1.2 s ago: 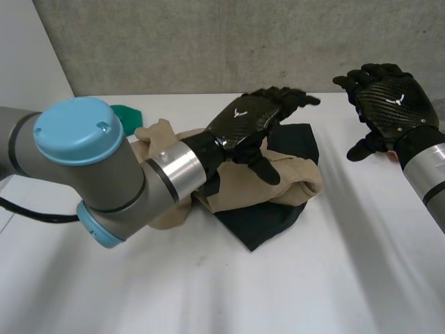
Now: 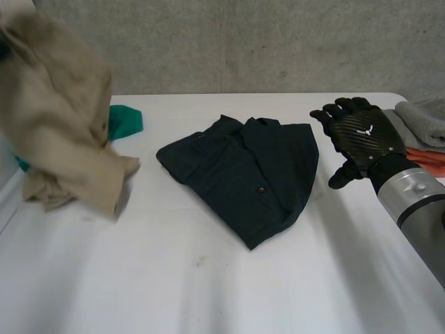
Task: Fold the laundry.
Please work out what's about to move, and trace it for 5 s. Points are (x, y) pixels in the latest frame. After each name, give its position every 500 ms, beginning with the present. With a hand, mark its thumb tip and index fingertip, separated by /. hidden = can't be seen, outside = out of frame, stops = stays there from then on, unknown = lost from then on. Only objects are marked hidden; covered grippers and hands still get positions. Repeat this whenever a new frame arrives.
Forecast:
beige shorts: (61, 118) (70, 154) stops
dark navy shorts: (246, 174) (246, 174) (248, 172) (215, 115) (220, 165) (238, 223) (237, 223) (244, 208) (251, 193) (257, 177) (256, 178)
left robot hand: (6, 53)/(15, 29) (122, 157)/(140, 94) (176, 173)/(193, 137) (219, 75)/(228, 58) (292, 129)/(326, 74) (274, 189)/(312, 130) (186, 161)/(200, 139) (188, 138)/(202, 99) (189, 115)/(203, 59) (190, 91)/(204, 19) (179, 194)/(194, 144)
right robot hand: (332, 184)/(311, 113) (341, 193)/(318, 125) (325, 234)/(300, 176) (342, 207)/(326, 144) (374, 182)/(365, 117) (345, 210)/(334, 154) (280, 256)/(266, 212) (296, 208)/(287, 158) (312, 160)/(308, 104) (328, 111)/(330, 49) (325, 187)/(314, 147)

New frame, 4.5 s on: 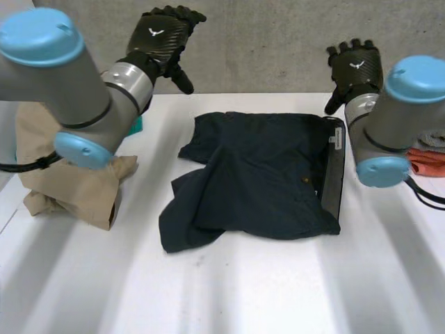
dark navy shorts: (257, 177) (256, 178) (255, 167) (244, 135) (222, 74) (221, 85) (242, 193) (243, 241) (243, 239) (241, 234) (240, 226)
left robot hand: (190, 91)/(204, 19) (179, 194)/(194, 144) (166, 215)/(179, 182) (100, 82)/(111, 53) outside outside (166, 223)/(186, 195) (219, 211)/(241, 187) (240, 168)/(255, 153) (192, 183)/(207, 166) (164, 237)/(182, 209)
right robot hand: (328, 111)/(330, 49) (325, 187)/(314, 147) (339, 194)/(321, 169) (386, 83)/(368, 59) (364, 28)/(351, 13) (327, 84)/(315, 71) (323, 231)/(302, 209) (338, 276)/(313, 252) (338, 272)/(310, 245) (338, 270)/(308, 242) (336, 255)/(309, 227)

